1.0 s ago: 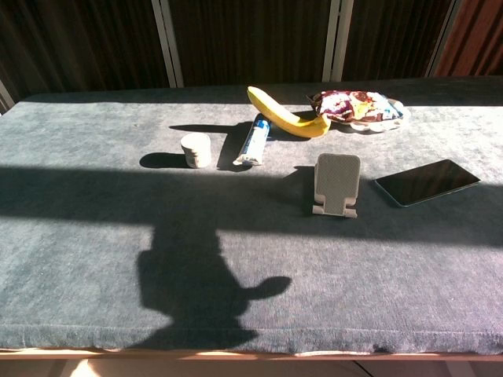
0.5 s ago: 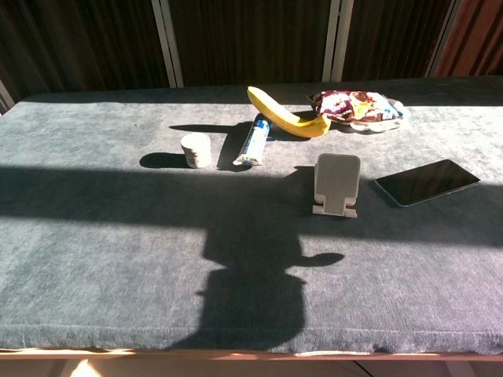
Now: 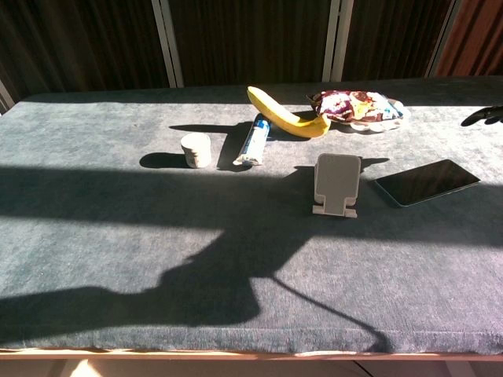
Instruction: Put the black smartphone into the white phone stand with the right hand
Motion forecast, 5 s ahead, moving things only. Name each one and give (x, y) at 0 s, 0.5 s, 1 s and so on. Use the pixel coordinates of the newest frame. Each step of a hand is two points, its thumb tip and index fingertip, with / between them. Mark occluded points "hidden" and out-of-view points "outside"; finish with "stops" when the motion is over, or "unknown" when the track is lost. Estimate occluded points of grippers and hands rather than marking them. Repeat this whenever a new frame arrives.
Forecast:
black smartphone: (428, 182) (428, 182) (428, 182) (427, 183) (423, 187) (421, 190) (420, 193) (421, 192) (430, 169) (431, 123) (392, 112)
right robot hand: (501, 177)/(462, 124) (479, 192)/(430, 142) (464, 200)/(428, 162) (455, 202)/(423, 166) (446, 204)/(421, 170) (442, 205)/(418, 173) (443, 208)/(417, 175) (445, 208)/(418, 173) (453, 185)/(425, 146) (457, 133)/(422, 88) (429, 103)/(377, 85)

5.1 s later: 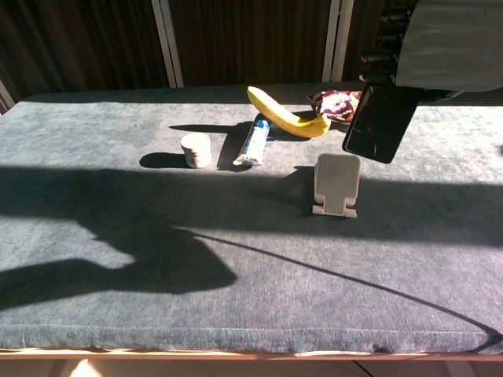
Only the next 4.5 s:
black smartphone: (384, 109) (352, 133) (340, 151) (336, 162) (338, 165) (341, 165) (346, 163) (350, 160) stops
right robot hand: (423, 97)/(368, 85) (384, 121)/(327, 117) (370, 137)/(313, 136) (367, 148)/(309, 148) (367, 150)/(311, 151) (369, 150)/(314, 151) (374, 149)/(317, 148) (378, 148)/(295, 143) (401, 141)/(320, 96) (434, 131)/(368, 34)

